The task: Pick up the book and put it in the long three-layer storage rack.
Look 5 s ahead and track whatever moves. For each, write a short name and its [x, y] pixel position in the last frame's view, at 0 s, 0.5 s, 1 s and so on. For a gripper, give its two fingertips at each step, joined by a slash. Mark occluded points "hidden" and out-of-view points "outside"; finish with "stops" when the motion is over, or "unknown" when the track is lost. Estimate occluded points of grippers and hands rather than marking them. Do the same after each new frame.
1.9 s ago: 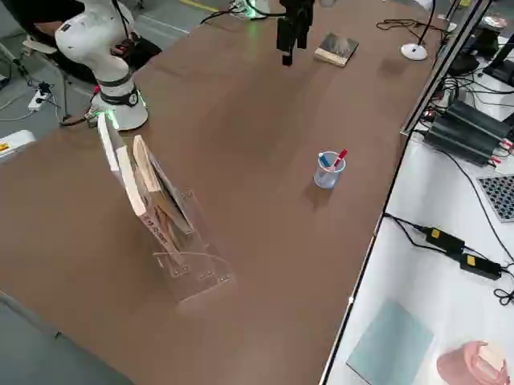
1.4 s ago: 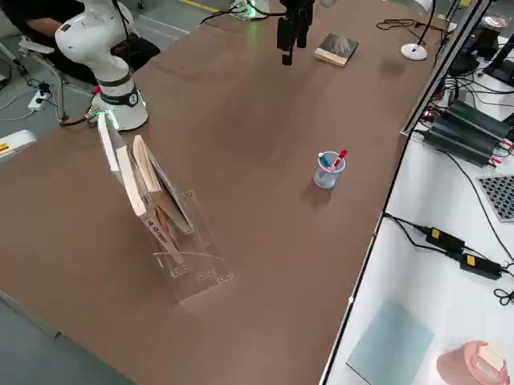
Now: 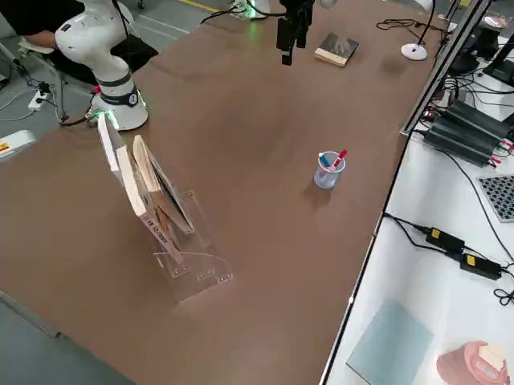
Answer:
robot's left gripper: outside outside [362, 6]/[365, 14] [359, 13]/[360, 22] [357, 17]/[358, 27] [357, 22]/[357, 31] [354, 29]/[354, 38] [353, 31]/[353, 40] stops
robot's right gripper: [287, 63]/[300, 48] [287, 63]/[300, 47] [287, 63]/[300, 48] [282, 63]/[296, 47] [280, 55]/[294, 40] [275, 42]/[289, 27] [275, 41]/[288, 26] stops

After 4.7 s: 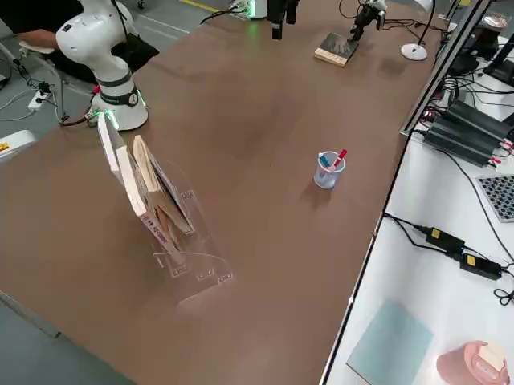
dark-covered paperback book: [337, 50] [337, 50] [337, 50] [337, 50] [337, 50] [336, 50] [336, 50] [335, 50] [338, 45] [342, 39] [347, 26]
robot's left gripper: [351, 32]/[351, 42] [351, 34]/[350, 44] [350, 35]/[349, 45] [349, 37]/[349, 46] [348, 39]/[348, 46] [348, 41]/[348, 46] [347, 43]/[347, 45] [347, 43]/[347, 43] [348, 40]/[348, 41] [356, 28]/[356, 28] [362, 10]/[362, 11]

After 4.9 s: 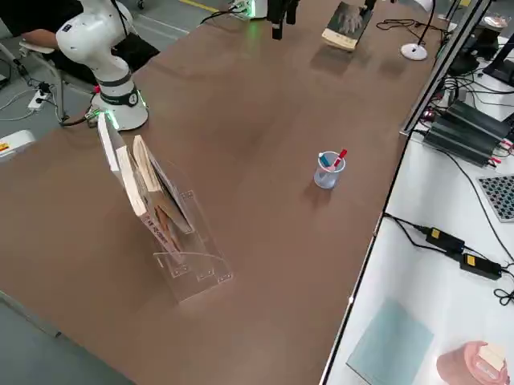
dark-covered paperback book: [347, 26] [346, 22] [346, 18] [344, 14] [337, 11] [336, 14] [335, 17] [334, 20] [333, 23] [331, 27] [326, 30]
robot's left gripper: [361, 14]/[361, 14] outside outside outside outside outside [350, 6]/[350, 6] [355, 11]/[355, 11] [353, 12]/[352, 13] [349, 17]/[348, 17] [342, 20]/[342, 20]

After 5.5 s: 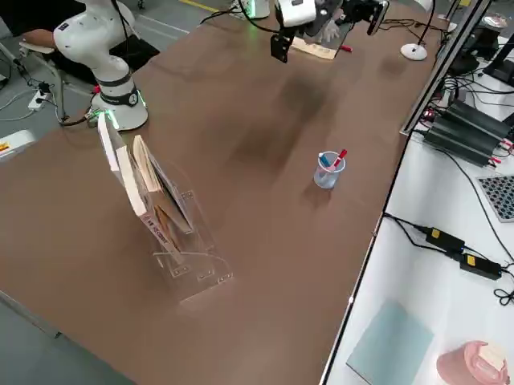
dark-covered paperback book: [322, 33] [316, 35] [314, 36] [311, 37] [310, 37] [309, 37] [307, 37] [305, 38] stops
robot's left gripper: [338, 26]/[338, 26] [334, 29]/[334, 30] [332, 31]/[331, 31] [329, 31]/[329, 32] [327, 30]/[327, 30] [326, 31]/[326, 31] [326, 31]/[326, 31] [324, 31]/[323, 32] stops
robot's right gripper: [284, 60]/[302, 35] [290, 67]/[309, 41] [294, 69]/[311, 42] [292, 76]/[306, 47] [293, 78]/[305, 51] [289, 75]/[301, 49] [284, 74]/[295, 48] [280, 75]/[290, 50] [280, 70]/[290, 46] [277, 67]/[287, 44] [276, 60]/[282, 45]

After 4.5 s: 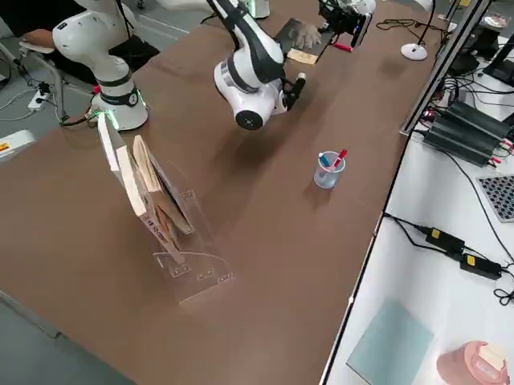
dark-covered paperback book: [303, 41] [303, 42] [303, 42] [303, 44] [303, 48] [303, 52] [299, 60] [291, 72] [283, 83] [269, 94] [253, 106]
robot's left gripper: [322, 34]/[321, 34] [322, 34]/[321, 34] [322, 33]/[322, 34] [322, 33]/[322, 34] [326, 27]/[322, 37] [327, 25]/[323, 38] [331, 25]/[327, 38] [335, 31]/[335, 42] [338, 29]/[338, 38] [338, 27]/[339, 35] [343, 25]/[347, 30]
robot's right gripper: [277, 67]/[287, 44] [276, 60]/[282, 45] [278, 55]/[280, 49] [278, 52]/[280, 48] [283, 48]/[285, 44] [287, 49]/[289, 45] [281, 57]/[284, 52] [272, 72]/[275, 68] [267, 73]/[271, 69] [256, 78]/[260, 75] [245, 83]/[250, 81]

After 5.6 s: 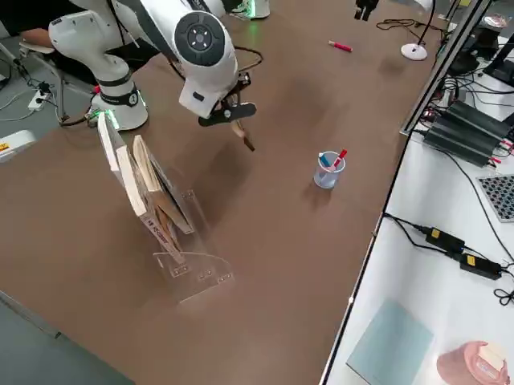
dark-covered paperback book: [234, 120] [221, 134] [208, 148] [195, 161] [193, 169] [192, 176] [194, 183] [195, 189] [193, 192] [191, 195] [190, 197]
robot's left gripper: [357, 19]/[364, 20] [361, 14]/[369, 13] [365, 14]/[373, 12] [365, 8]/[375, 5] [365, 6]/[374, 2] [364, 5]/outside [368, 0]/outside outside outside outside outside
robot's right gripper: [224, 94]/[230, 93] [212, 100]/[218, 99] [198, 110]/[204, 108] [184, 130]/[190, 129] [181, 138]/[187, 137] [183, 145]/[189, 144] [184, 151]/[190, 150] [185, 158]/[191, 157] [185, 163]/[191, 162] [180, 166]/[186, 165] [180, 167]/[186, 166]

